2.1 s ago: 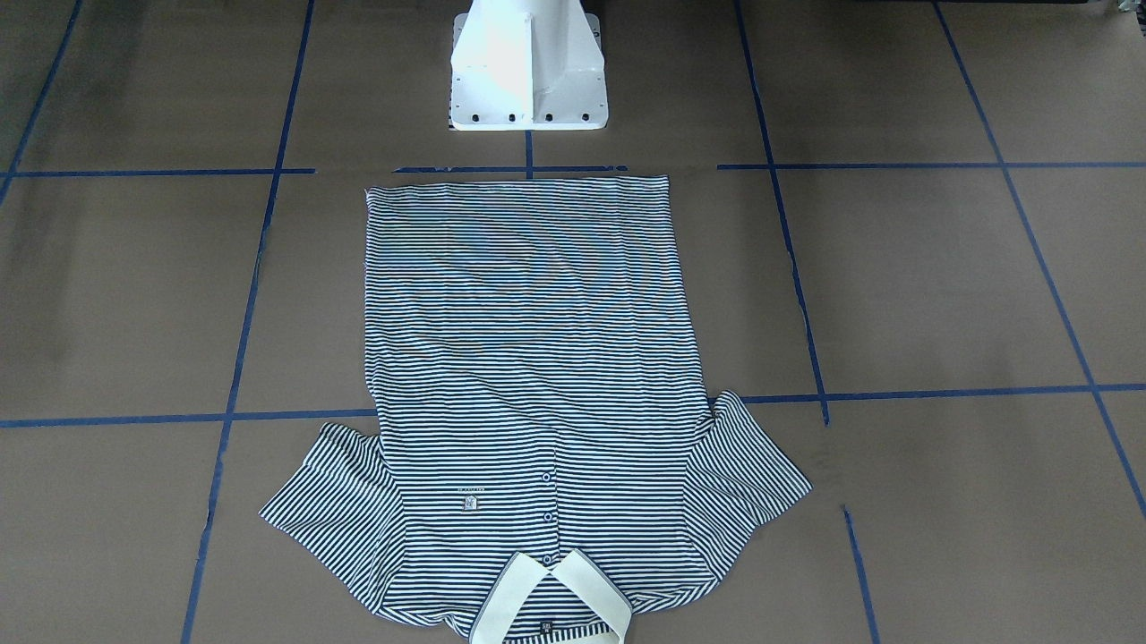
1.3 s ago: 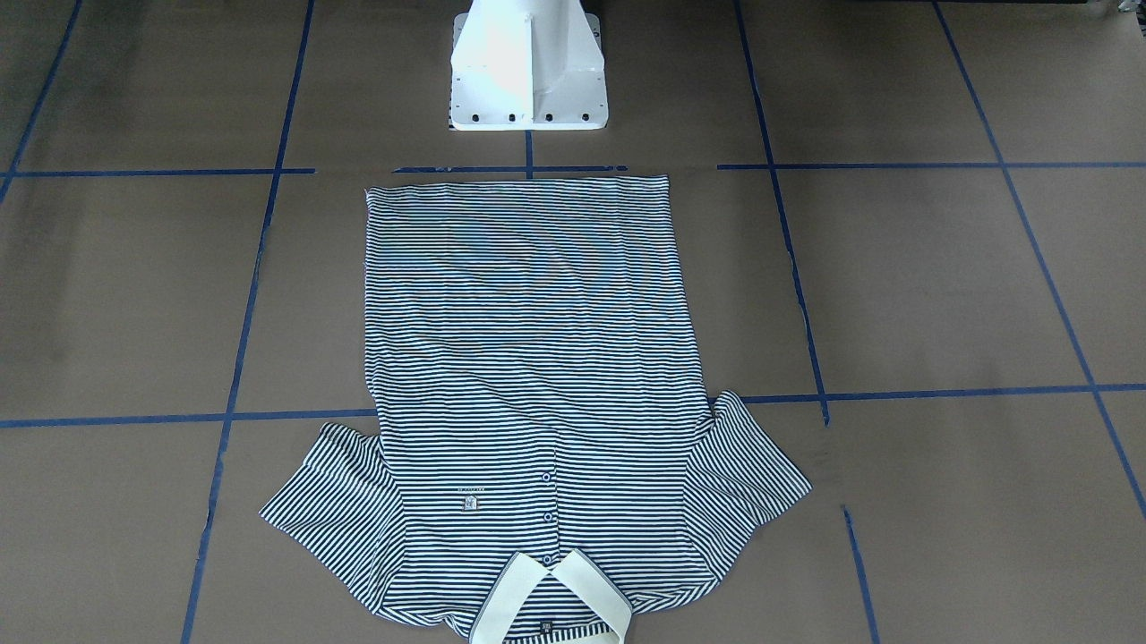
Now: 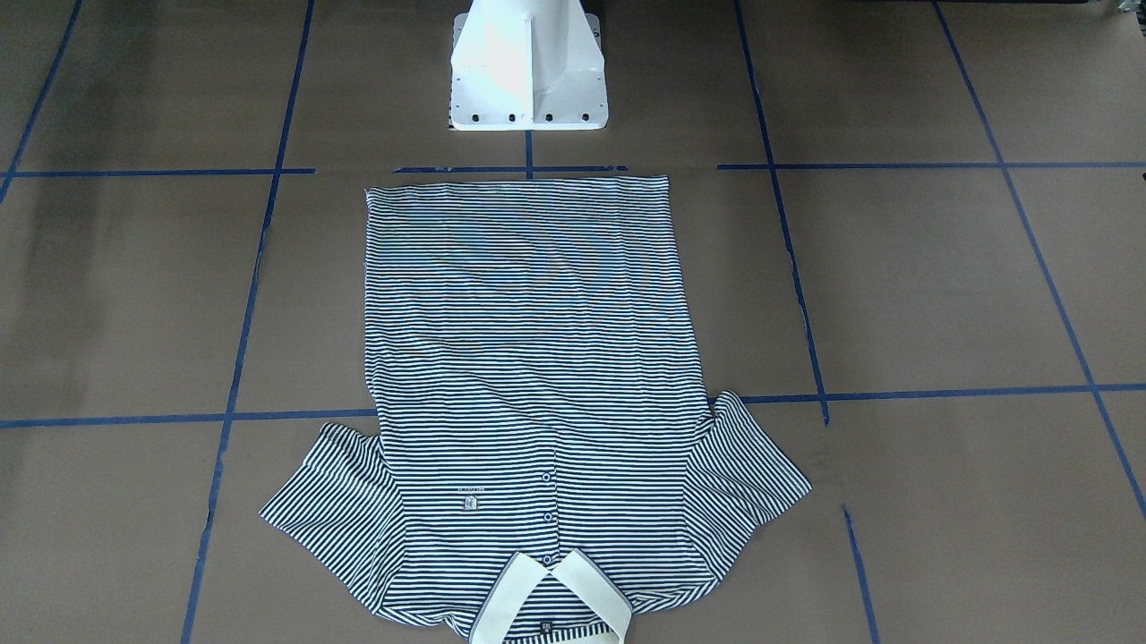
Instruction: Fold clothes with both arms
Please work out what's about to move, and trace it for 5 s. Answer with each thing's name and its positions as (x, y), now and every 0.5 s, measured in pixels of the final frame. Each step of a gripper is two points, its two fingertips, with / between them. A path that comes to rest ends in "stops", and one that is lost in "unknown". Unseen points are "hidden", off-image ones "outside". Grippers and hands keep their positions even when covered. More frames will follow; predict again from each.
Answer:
robot's left gripper: outside outside/(1140, 175) outside/(1138, 173) outside/(1137, 172) outside/(1137, 169) outside/(1135, 168) outside/(1134, 166) stops
robot's right gripper: outside (98, 287)/(45, 294) (176, 311)/(124, 314) (244, 396)/(195, 390) (271, 482)/(226, 467) (286, 514)/(243, 498) (291, 523)/(250, 507) (288, 524)/(261, 514) (285, 519)/(285, 519) (347, 493)/(347, 493) (427, 504)/(427, 504)

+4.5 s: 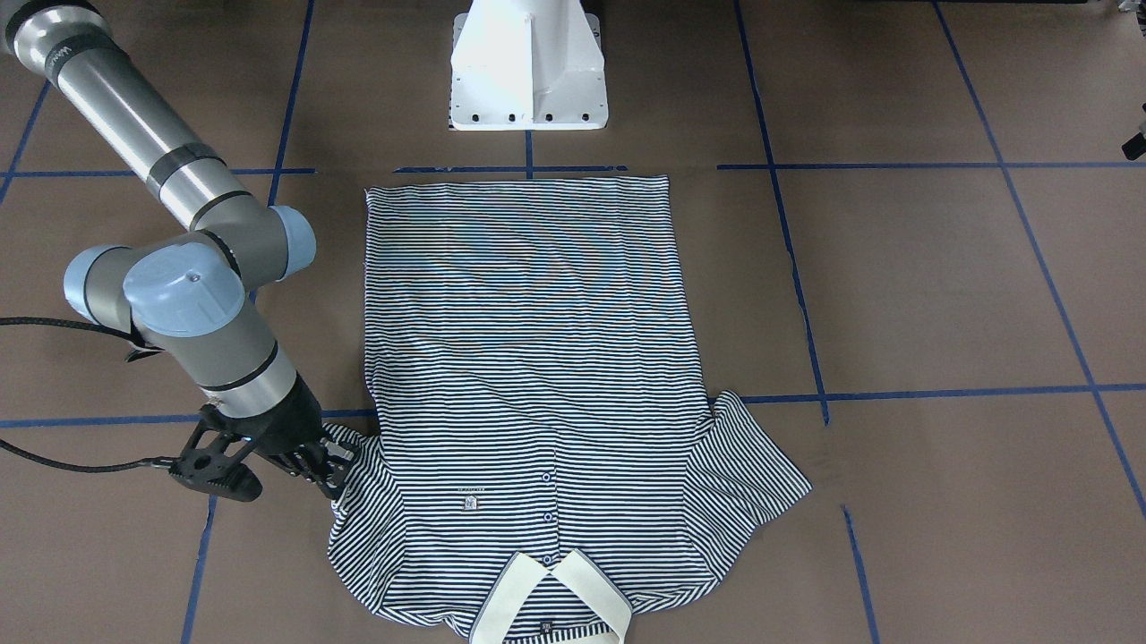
robot's left gripper: outside/(1131, 159) outside/(1131, 159) outside/(1122, 155) (1100, 230)/(1042, 208) (908, 355)/(846, 359) (843, 485)/(785, 495) (831, 508)/(780, 514) (833, 502)/(785, 505) (833, 496)/(789, 498) (825, 491)/(782, 494) (815, 489)/(779, 491)
robot's right gripper: (339, 496)/(338, 496) (423, 501)/(423, 501) (441, 521)/(438, 520) (467, 521)/(417, 507) (444, 479)/(378, 464) (420, 442)/(356, 431) stops

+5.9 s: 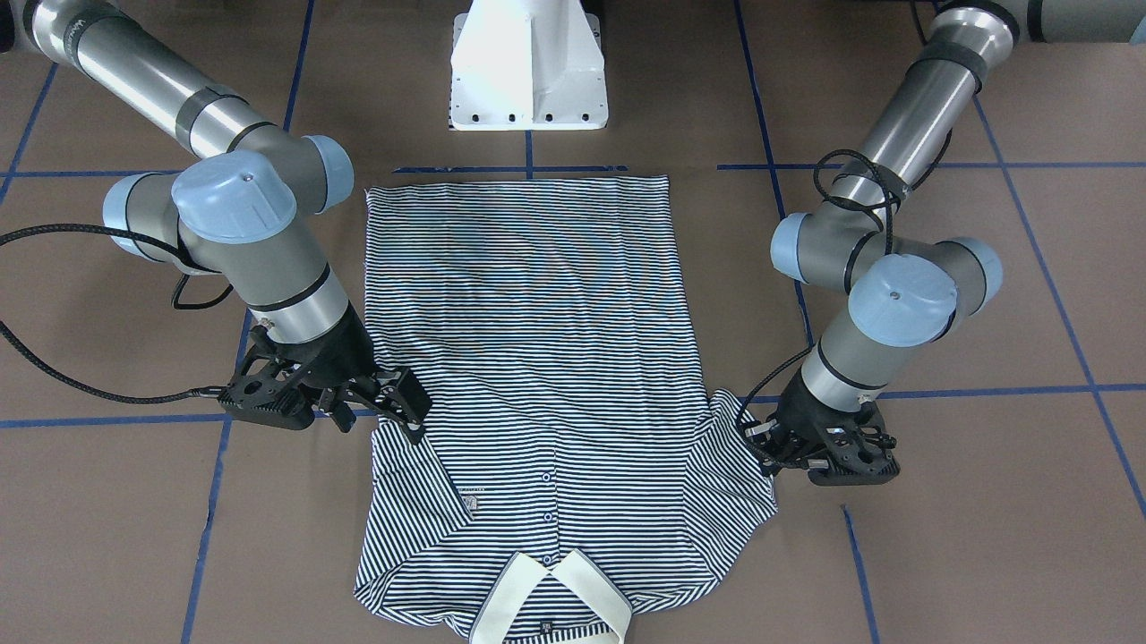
robot's left gripper: (766, 478)/(765, 479) (698, 478)/(697, 478) (674, 499)/(672, 499) (680, 495)/(645, 498) (653, 391)/(598, 388) (666, 333)/(616, 326) (666, 327)/(615, 320) (663, 325)/(612, 318) (668, 325)/(617, 319) (671, 325)/(621, 320) (670, 309)/(621, 303)
robot's right gripper: (418, 440)/(354, 429) (418, 440)/(354, 429) (414, 442)/(350, 430) (415, 439)/(352, 428) (433, 378)/(378, 364) (432, 254)/(385, 239) (395, 209)/(355, 191) (397, 198)/(362, 182) (396, 199)/(366, 185) (381, 195)/(377, 193) (386, 185)/(385, 184)

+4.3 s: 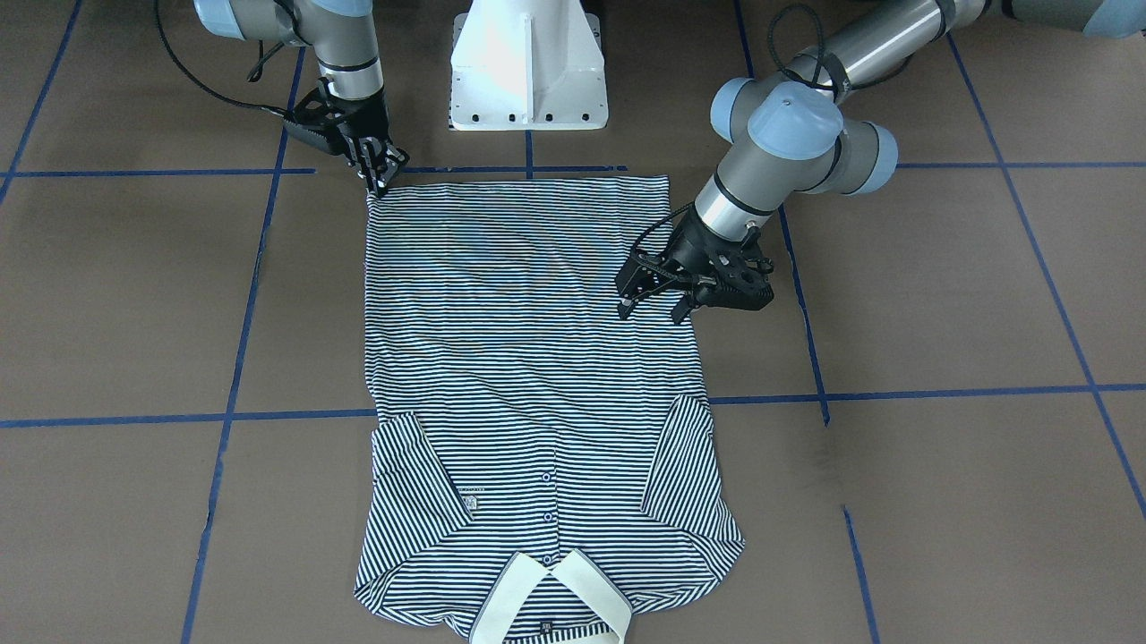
robot's left gripper: (671, 325)/(620, 319) (671, 322)/(621, 316) (664, 265)/(619, 261) (659, 206)/(617, 206) (673, 193)/(635, 197) (676, 189)/(639, 193) (669, 191)/(646, 193) (667, 192)/(651, 194) stops
robot's right gripper: (388, 198)/(372, 190) (382, 191)/(382, 191) (389, 175)/(388, 175) stops

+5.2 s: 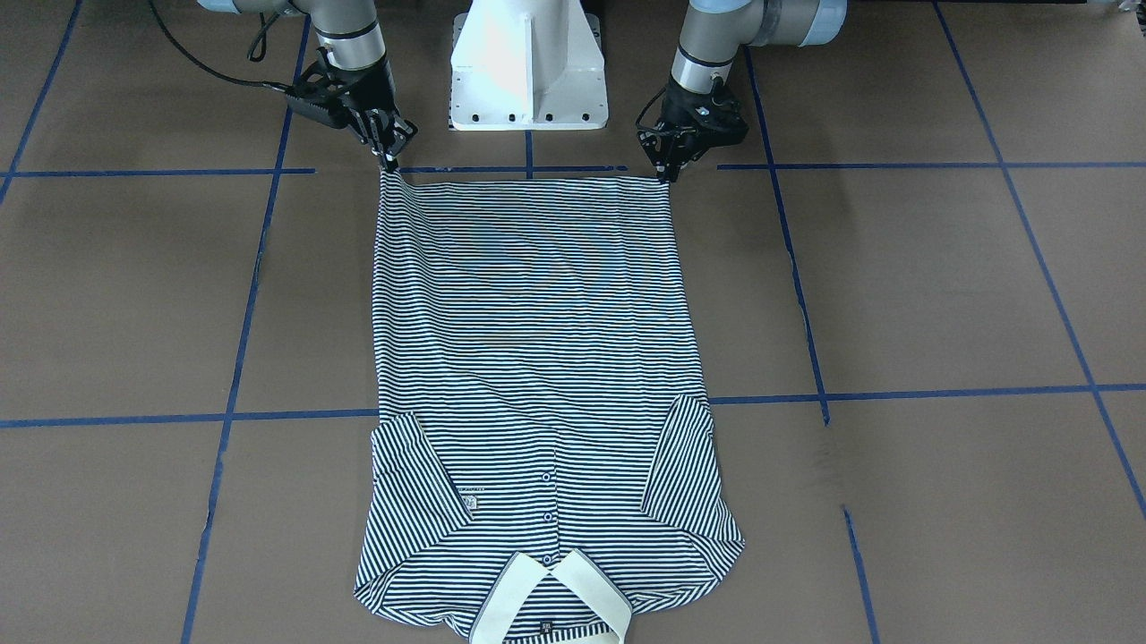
striped polo shirt: (541, 413) (542, 390) (542, 368) (541, 362) (539, 358) (541, 381) (543, 404) (544, 420) stops
robot's left gripper: (668, 186)/(659, 187) (660, 176)/(659, 176) (669, 126)/(668, 126) (658, 96)/(658, 96) (673, 168)/(673, 168) (707, 308)/(707, 308) (739, 407)/(739, 407) (736, 450)/(735, 450) (738, 458)/(737, 458) (741, 461)/(730, 464) (738, 459)/(725, 461)
robot's right gripper: (393, 170)/(392, 170) (395, 169)/(394, 169) (389, 125)/(388, 125) (376, 100)/(375, 100) (370, 172)/(369, 172) (356, 308)/(355, 307) (353, 419)/(352, 419) (365, 455)/(364, 454) (372, 468)/(360, 460) (370, 481)/(357, 472) (380, 484)/(367, 475)

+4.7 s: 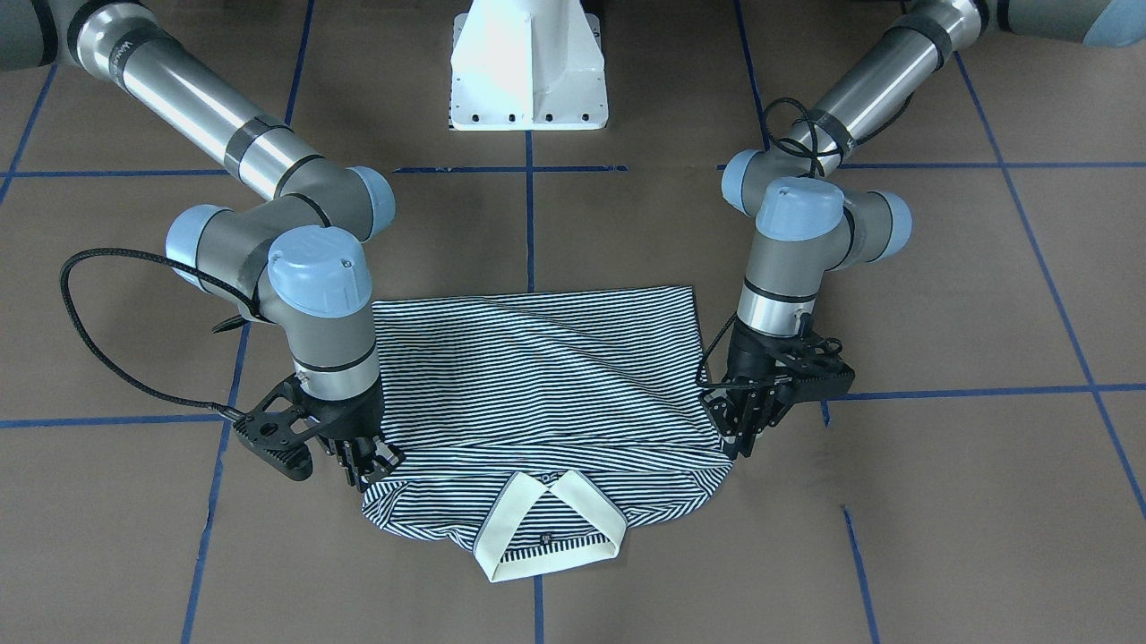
striped polo shirt: (544, 420) (544, 420) (544, 420) (544, 420) (544, 420) (544, 420) (536, 414) (525, 405) (503, 380) (439, 291) (425, 269)
robot's left gripper: (741, 461)/(729, 463) (732, 449)/(715, 452) (720, 399)/(703, 400) (703, 376)/(685, 375) (700, 373)/(682, 372) (699, 373)/(680, 372) (699, 370)/(680, 369) (701, 370)/(682, 369) (697, 364)/(678, 362) (682, 322)/(662, 318) (644, 271)/(625, 268)
robot's right gripper: (368, 488)/(359, 482) (388, 459)/(370, 447) (385, 400)/(359, 384) (400, 354)/(373, 335) (396, 322)/(368, 304) (391, 315)/(366, 299) (382, 309)/(377, 306) (386, 301)/(386, 301) (345, 244)/(345, 244) (330, 125)/(330, 125) (342, 92)/(323, 84)

